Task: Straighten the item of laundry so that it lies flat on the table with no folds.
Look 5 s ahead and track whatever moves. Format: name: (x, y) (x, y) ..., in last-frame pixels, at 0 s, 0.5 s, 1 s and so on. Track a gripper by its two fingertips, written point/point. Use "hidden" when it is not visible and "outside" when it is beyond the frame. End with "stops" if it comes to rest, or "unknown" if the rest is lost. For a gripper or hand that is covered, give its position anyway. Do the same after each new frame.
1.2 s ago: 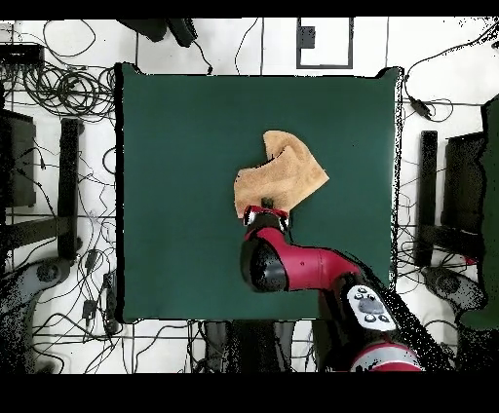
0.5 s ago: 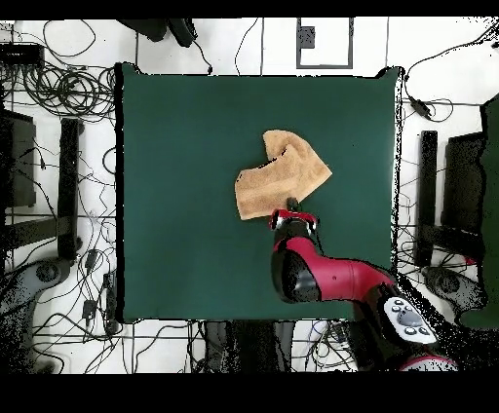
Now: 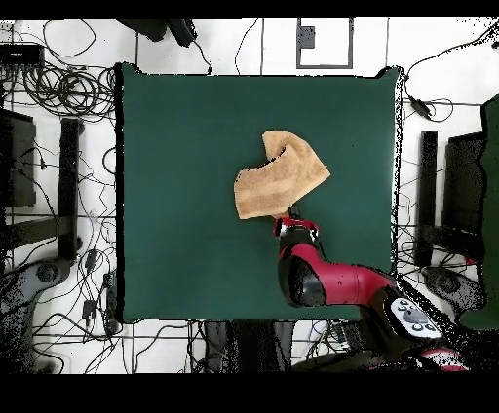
orange towel: (280, 175) (275, 173) (271, 168) (269, 167) (268, 168) (269, 168) (271, 168) (274, 168) stops
gripper: (294, 209)/(294, 209) (280, 205)/(280, 205) (280, 197)/(280, 197) (271, 181)/(287, 184) (282, 182)/(299, 186) (283, 182)/(299, 186) (285, 181)/(301, 185) (303, 167)/(320, 171) (305, 161)/(321, 165) (307, 157)/(313, 159) (311, 155)/(311, 155)

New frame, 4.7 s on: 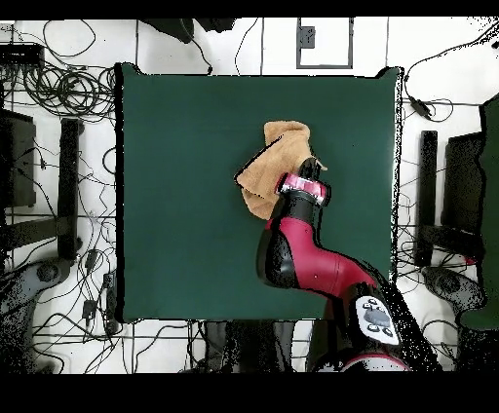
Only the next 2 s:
gripper: (311, 157)/(311, 157) (312, 155)/(312, 155) (308, 151)/(308, 151) (309, 154)/(309, 154) (311, 142)/(311, 142)

